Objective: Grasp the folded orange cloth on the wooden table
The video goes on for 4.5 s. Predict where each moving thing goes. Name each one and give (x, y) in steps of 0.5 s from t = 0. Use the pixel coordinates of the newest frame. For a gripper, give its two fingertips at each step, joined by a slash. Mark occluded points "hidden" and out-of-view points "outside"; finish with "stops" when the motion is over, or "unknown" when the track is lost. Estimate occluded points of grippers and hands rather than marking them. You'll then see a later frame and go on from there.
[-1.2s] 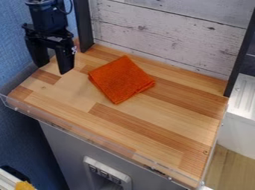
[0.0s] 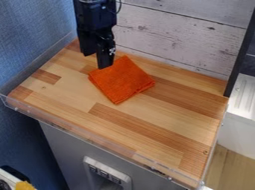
folded orange cloth: (121, 79) (121, 79) (121, 79) (121, 79) (121, 79) (121, 79) (121, 79) (120, 82) (120, 85) (120, 87)
black robot gripper: (90, 54)/(105, 67) (99, 48)/(113, 61) (109, 47)/(120, 57) (118, 55)/(124, 59) (124, 69)/(127, 70) (122, 81)/(126, 82) (122, 85)/(126, 87) (122, 89)/(126, 91) (122, 92)/(126, 93) (122, 93)/(125, 94)

